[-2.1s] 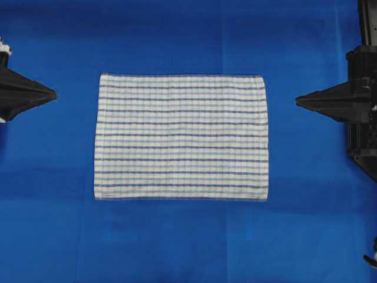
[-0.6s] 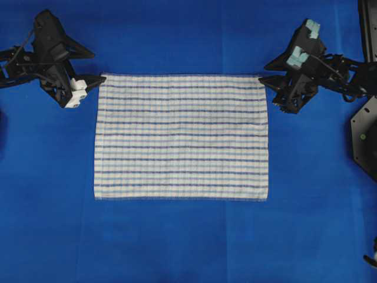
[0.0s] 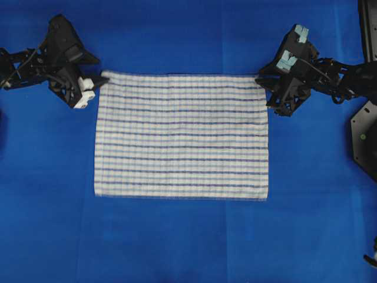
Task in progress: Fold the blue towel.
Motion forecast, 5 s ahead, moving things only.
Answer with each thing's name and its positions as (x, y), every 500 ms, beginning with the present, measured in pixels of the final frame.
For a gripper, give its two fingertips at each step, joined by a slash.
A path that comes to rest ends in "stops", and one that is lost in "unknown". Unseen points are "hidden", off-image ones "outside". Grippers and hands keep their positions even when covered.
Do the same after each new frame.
blue-striped white towel: (181, 136) (181, 136) (181, 133) (181, 140) (181, 158) (181, 165) stops
robot's left gripper: (97, 62)/(108, 82) (104, 77)/(106, 80) (101, 71)/(103, 74) (98, 90)/(99, 93) (92, 135)/(92, 139) (95, 168)/(95, 172) (98, 176)/(97, 180) (96, 164)/(88, 201) (95, 123)/(95, 157) (101, 117)/(104, 148) (98, 131)/(99, 142)
robot's right gripper: (255, 87)/(268, 68) (256, 82)/(261, 74) (260, 75)/(265, 66) (267, 99)/(271, 90) (271, 142)/(272, 132) (269, 176)/(269, 166) (266, 186)/(267, 177) (266, 204)/(269, 171) (262, 159)/(269, 128) (257, 145)/(269, 117) (259, 145)/(265, 128)

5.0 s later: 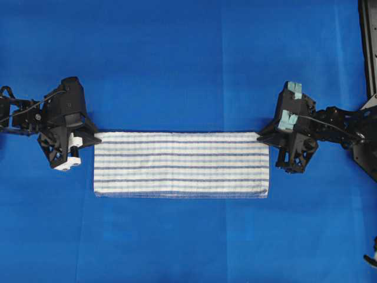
blue-striped white towel: (181, 165) (181, 165) (183, 147) (186, 135) (186, 111) (206, 111) (205, 114) (205, 116) (196, 121) (189, 125) (187, 127)
robot's left gripper: (98, 132)/(99, 141) (101, 136)/(101, 140) (94, 129)/(94, 133) (113, 141)/(113, 145) (161, 161)/(161, 166) (222, 175)/(222, 180) (238, 177)/(238, 182) (213, 181)/(213, 186) (186, 180)/(186, 184) (169, 163)/(172, 200) (142, 133)/(145, 170)
robot's right gripper: (259, 144)/(265, 129) (259, 141)/(262, 132) (270, 144)/(271, 134) (256, 118)/(259, 108) (227, 58)/(232, 50) (218, 34)/(223, 25) (220, 36)/(225, 27) (199, 41)/(204, 33) (175, 47)/(179, 38) (167, 66)/(180, 35) (185, 58)/(197, 24)

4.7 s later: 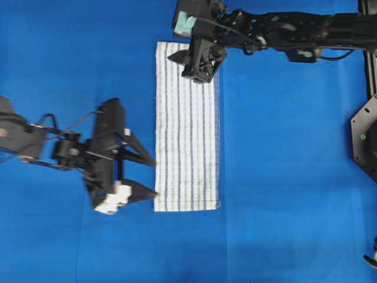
blue-striped white towel: (187, 127) (187, 127) (187, 127) (187, 127) (187, 127) (187, 126) (186, 125) (186, 123) (186, 132) (186, 145) (186, 158)
robot's left gripper: (154, 161)/(155, 197) (145, 106)/(150, 143) (153, 62)/(161, 100) (155, 28)/(168, 61) (154, 26)/(168, 55) (160, 34)/(170, 55) (168, 48)/(169, 52) (166, 42)/(168, 45) (169, 68)/(170, 71) (171, 145)/(170, 149) (164, 179)/(164, 183)
robot's right gripper: (166, 60)/(179, 28) (201, 63)/(213, 28) (227, 70)/(240, 35) (212, 60)/(226, 29) (205, 62)/(220, 34) (206, 64)/(219, 40) (208, 60)/(213, 50) (209, 51)/(214, 41) (210, 80)/(215, 69) (213, 140)/(215, 128) (212, 172)/(214, 160)

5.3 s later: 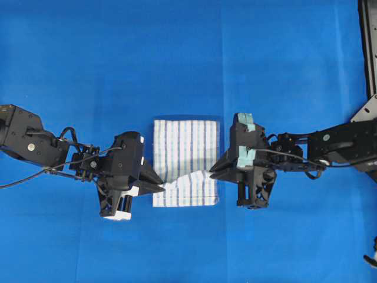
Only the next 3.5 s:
robot's left gripper: (163, 186)/(163, 190) (163, 191)/(162, 195) (155, 176)/(150, 214) (129, 155)/(121, 195) (79, 113)/(71, 156) (47, 97)/(42, 137) (43, 96)/(38, 137) (43, 96)/(38, 137)
robot's right gripper: (212, 180)/(214, 168) (211, 188)/(213, 176) (212, 209)/(214, 174) (242, 191)/(238, 149) (287, 155)/(282, 112) (306, 145)/(304, 106) (304, 143)/(303, 104) (304, 143)/(303, 104)

